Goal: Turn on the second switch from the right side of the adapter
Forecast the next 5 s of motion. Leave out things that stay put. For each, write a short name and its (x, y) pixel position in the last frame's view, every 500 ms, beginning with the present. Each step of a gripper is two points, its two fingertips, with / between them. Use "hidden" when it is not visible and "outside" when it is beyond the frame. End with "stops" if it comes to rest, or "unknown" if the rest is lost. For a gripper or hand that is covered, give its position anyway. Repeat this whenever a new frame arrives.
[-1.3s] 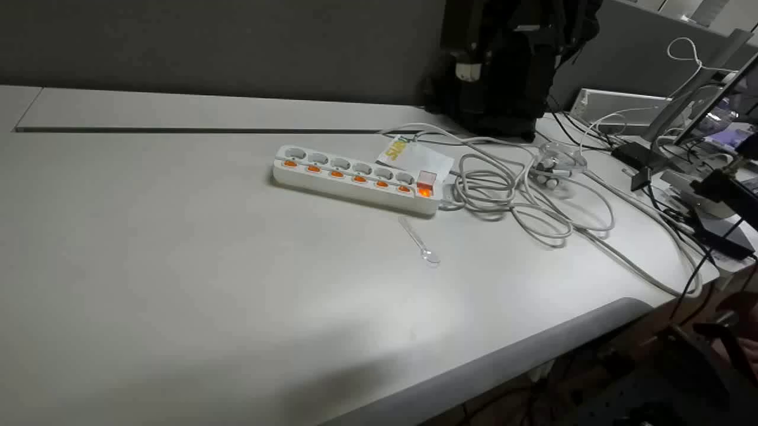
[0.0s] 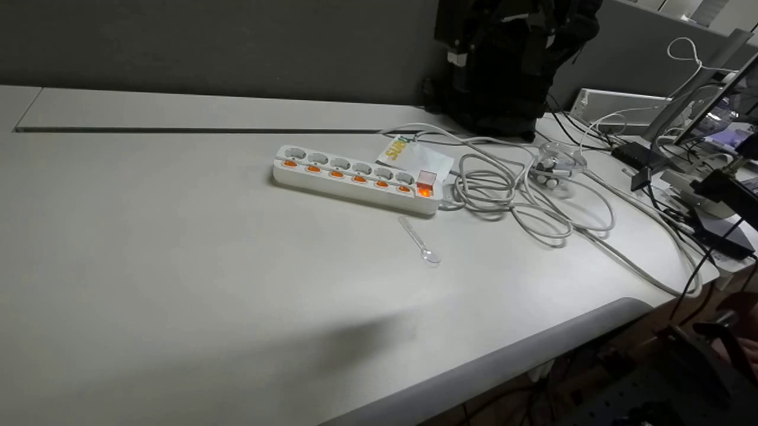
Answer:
black robot gripper: (458, 88)/(526, 79) (410, 74)/(477, 79) (393, 110)/(439, 114) (408, 137)/(431, 139) (420, 157)/(425, 158) (418, 165)/(423, 166) (410, 179)/(415, 181) (405, 185)/(410, 186) stops

